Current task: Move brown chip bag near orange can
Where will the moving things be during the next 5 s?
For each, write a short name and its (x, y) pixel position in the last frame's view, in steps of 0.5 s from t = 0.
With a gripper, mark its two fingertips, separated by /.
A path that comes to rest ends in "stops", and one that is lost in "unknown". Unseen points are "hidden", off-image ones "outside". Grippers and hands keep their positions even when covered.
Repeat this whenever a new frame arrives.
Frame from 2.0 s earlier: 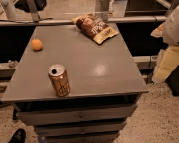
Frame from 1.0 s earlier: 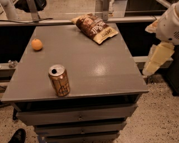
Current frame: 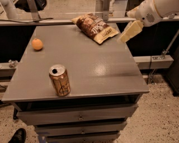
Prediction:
brown chip bag: (94, 28) (94, 28) (94, 28) (94, 28) (94, 28) (94, 28) (93, 27) (93, 25) (93, 23) (89, 23) (86, 25)
robot gripper: (119, 42)/(128, 14) (109, 34)/(121, 11) (108, 36)/(120, 14) (98, 41)/(111, 22) (94, 42)/(106, 24) (94, 40)/(104, 25) (93, 39)/(103, 25) (96, 36)/(102, 27) (98, 34)/(101, 28) (99, 30)/(101, 25) (98, 30)/(101, 25)

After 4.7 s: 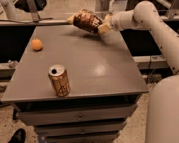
brown chip bag: (88, 23) (85, 26) (83, 33) (83, 41) (83, 44) (83, 48) (86, 50) (88, 51) (87, 56) (87, 58) (87, 59)
robot gripper: (99, 29)/(101, 24) (98, 31)/(101, 26) (98, 37)/(100, 31) (98, 45)/(100, 38) (99, 51)/(101, 43) (101, 55)/(102, 47) (105, 55)/(106, 47) (107, 55)/(108, 46) (106, 58)/(107, 49) (106, 62)/(107, 53) (106, 64)/(107, 55)

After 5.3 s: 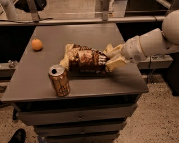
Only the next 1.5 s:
robot gripper: (106, 65)/(107, 56) (107, 72)/(109, 49) (115, 72)/(119, 39) (121, 68)/(126, 34)

